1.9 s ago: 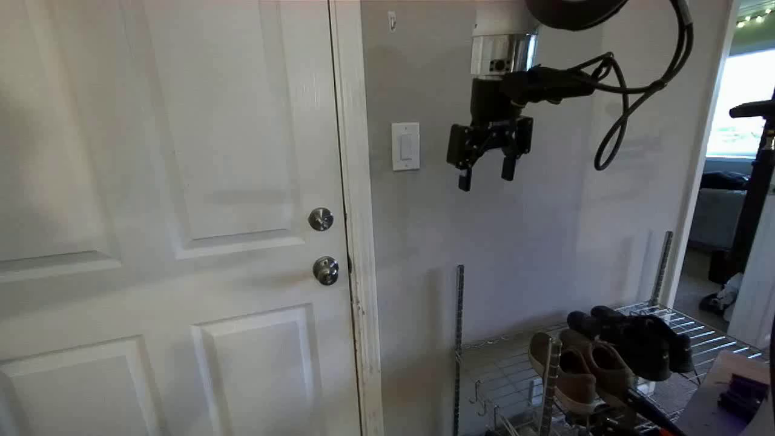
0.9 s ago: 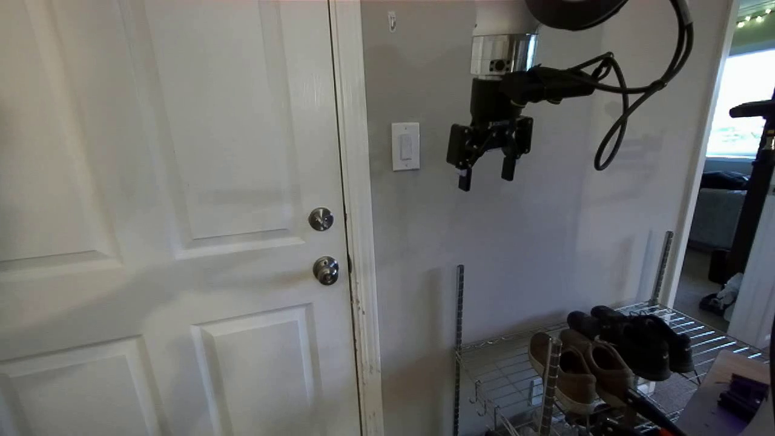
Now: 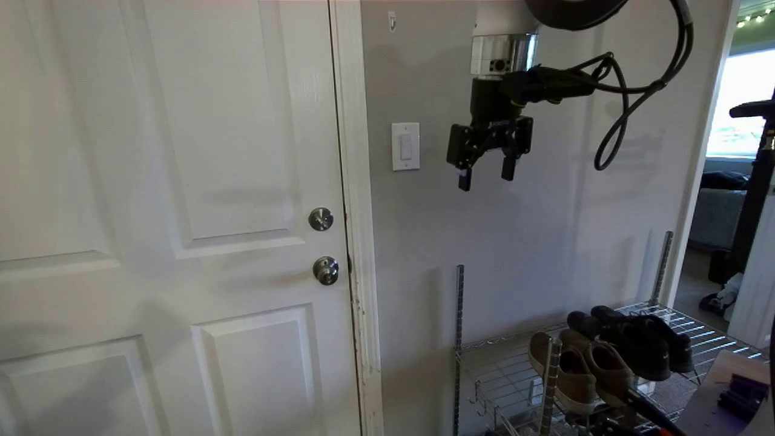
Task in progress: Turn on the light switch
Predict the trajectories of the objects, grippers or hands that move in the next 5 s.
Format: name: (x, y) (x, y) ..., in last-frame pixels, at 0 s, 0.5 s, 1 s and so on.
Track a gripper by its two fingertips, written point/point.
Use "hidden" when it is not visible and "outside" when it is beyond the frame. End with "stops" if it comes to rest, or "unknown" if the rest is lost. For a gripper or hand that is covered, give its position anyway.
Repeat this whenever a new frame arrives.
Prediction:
gripper: (506, 179)/(466, 188) (506, 179)/(466, 188) (506, 179)/(466, 188) (495, 175)/(456, 182) (470, 182)/(434, 186) (459, 182)/(425, 185) (450, 176)/(418, 179) (447, 169)/(414, 172) stops

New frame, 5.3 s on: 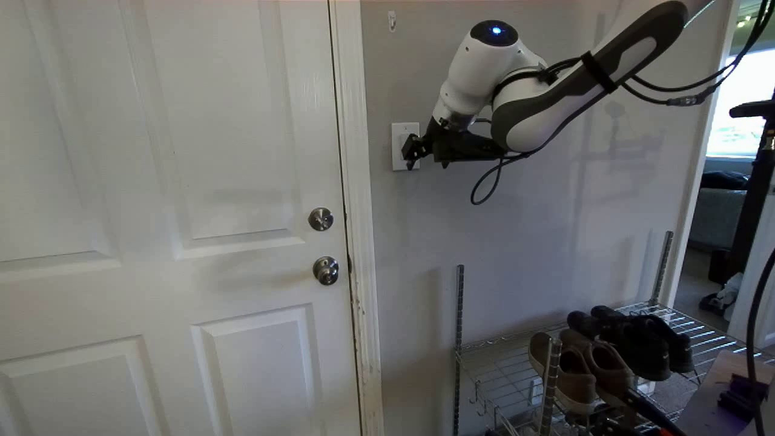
gripper: (443, 165)/(411, 166) (443, 165)/(411, 166) (443, 165)/(411, 166) (446, 163)/(415, 165) (450, 157)/(419, 161) (445, 145)/(415, 149) (444, 140)/(413, 145) (441, 139)/(410, 144) (438, 134)/(407, 138) (433, 138)/(403, 141) (443, 154)/(411, 154)

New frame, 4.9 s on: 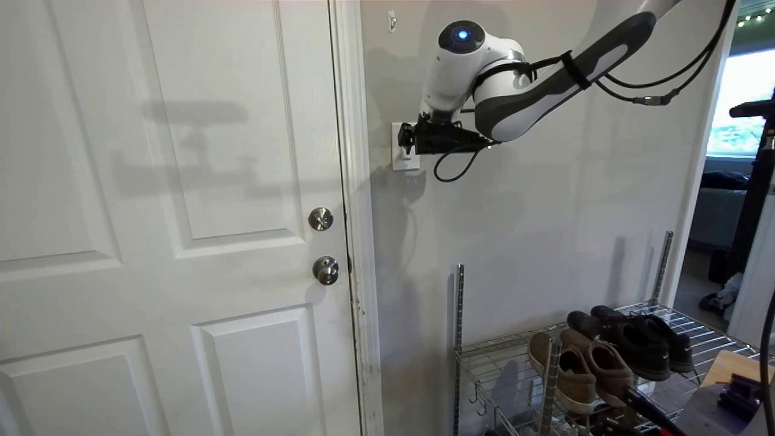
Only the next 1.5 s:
gripper: (442, 150)/(410, 151) (448, 165)/(414, 166) (458, 165)/(423, 166) (463, 168)/(427, 169)

